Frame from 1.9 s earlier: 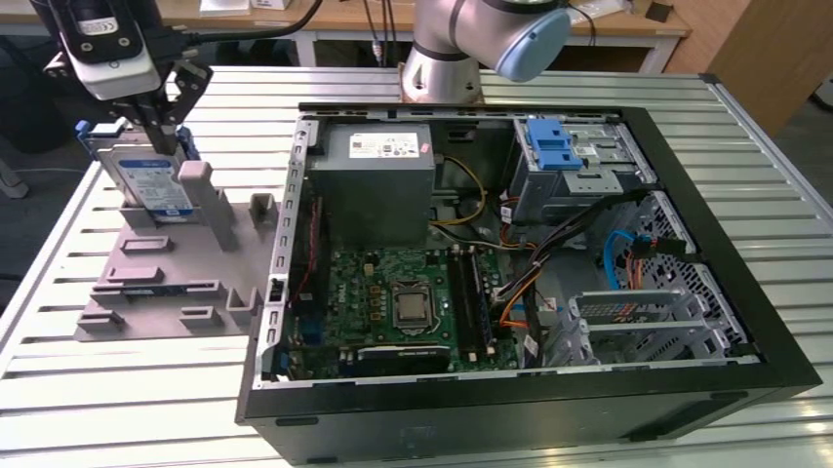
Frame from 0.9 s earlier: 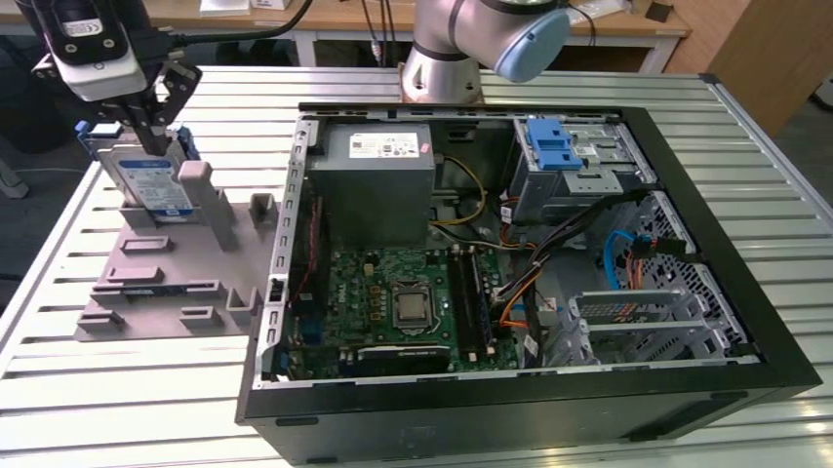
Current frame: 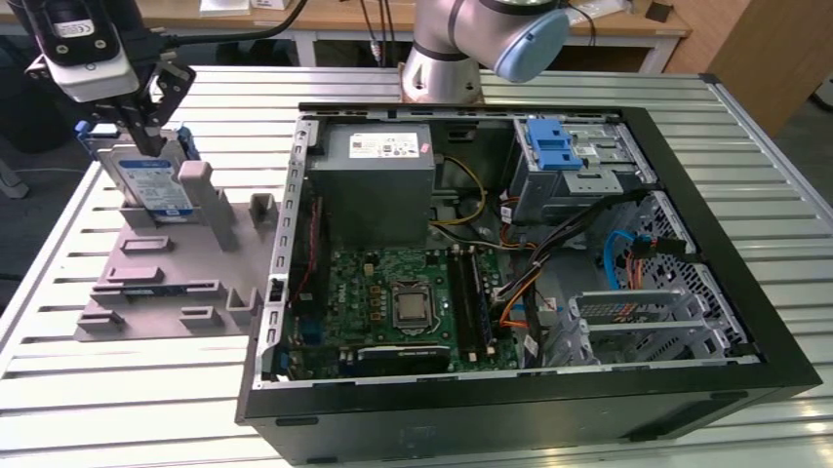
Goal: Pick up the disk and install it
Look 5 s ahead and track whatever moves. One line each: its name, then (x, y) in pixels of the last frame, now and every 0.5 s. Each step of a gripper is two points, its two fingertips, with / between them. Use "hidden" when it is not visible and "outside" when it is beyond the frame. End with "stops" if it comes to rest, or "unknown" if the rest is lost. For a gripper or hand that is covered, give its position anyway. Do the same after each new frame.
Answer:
gripper: (160, 154)/(160, 154) (159, 154)/(158, 154) (157, 154)/(156, 154) (156, 154)/(155, 154) (153, 154)/(153, 154) (150, 154)/(150, 154) (147, 153)/(146, 153) (143, 152)/(143, 152) (141, 150)/(140, 150) stops

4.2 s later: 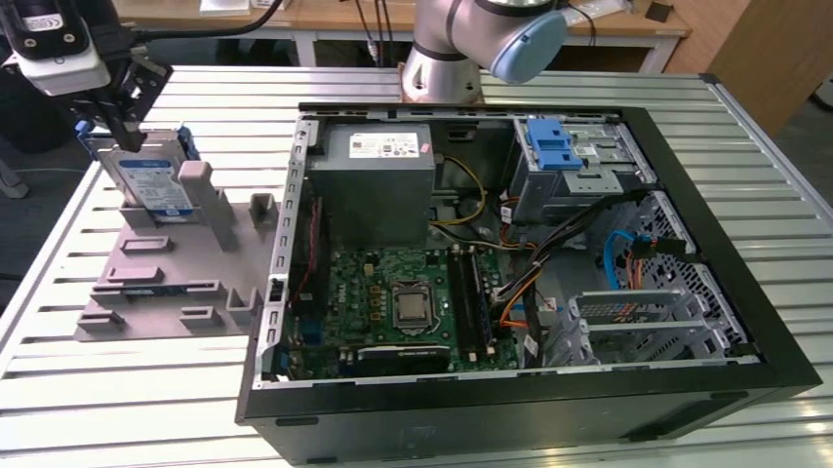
gripper: (140, 149)/(139, 149) (137, 148)/(136, 148) (134, 148)/(133, 148) (131, 147)/(131, 147) (128, 146)/(128, 146) (126, 144)/(125, 144) (123, 138)/(123, 138) (117, 134)/(117, 134) (113, 128)/(113, 128) stops

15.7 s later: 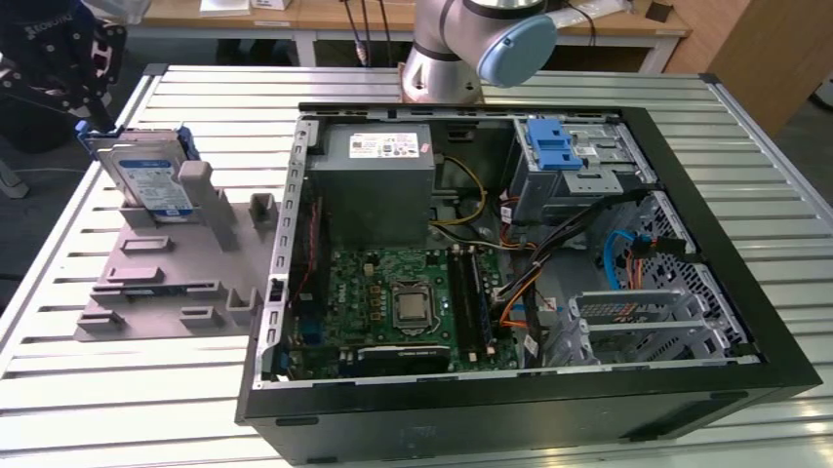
gripper: (109, 133)/(109, 133) (110, 133)/(109, 133) (110, 133)/(110, 134) (111, 134)/(110, 134) (111, 134)/(111, 135) (110, 135)/(110, 135) (108, 133)/(107, 134) (112, 129)/(104, 140) (114, 123)/(100, 144) stops

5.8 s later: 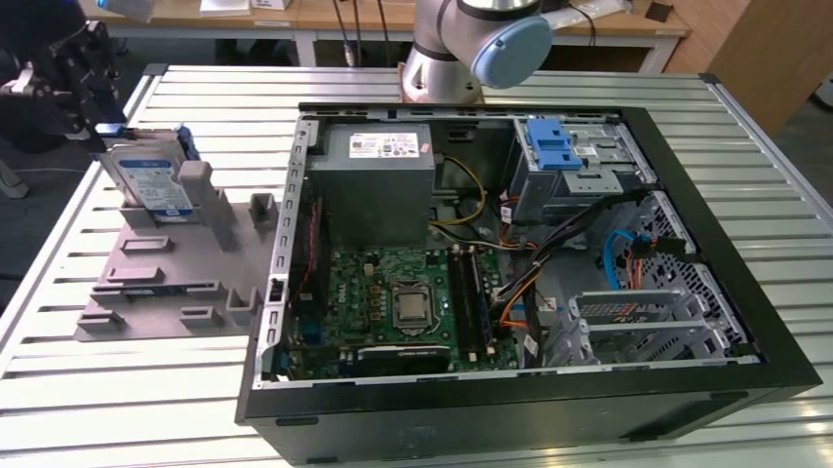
gripper: (121, 128)/(103, 155) (122, 132)/(104, 159) (124, 135)/(106, 163) (124, 136)/(107, 164) (125, 137)/(107, 164) (125, 138)/(108, 165) (126, 140)/(109, 167) (129, 144)/(112, 172) (130, 146)/(113, 174) (131, 147)/(114, 174) (128, 154)/(118, 170)

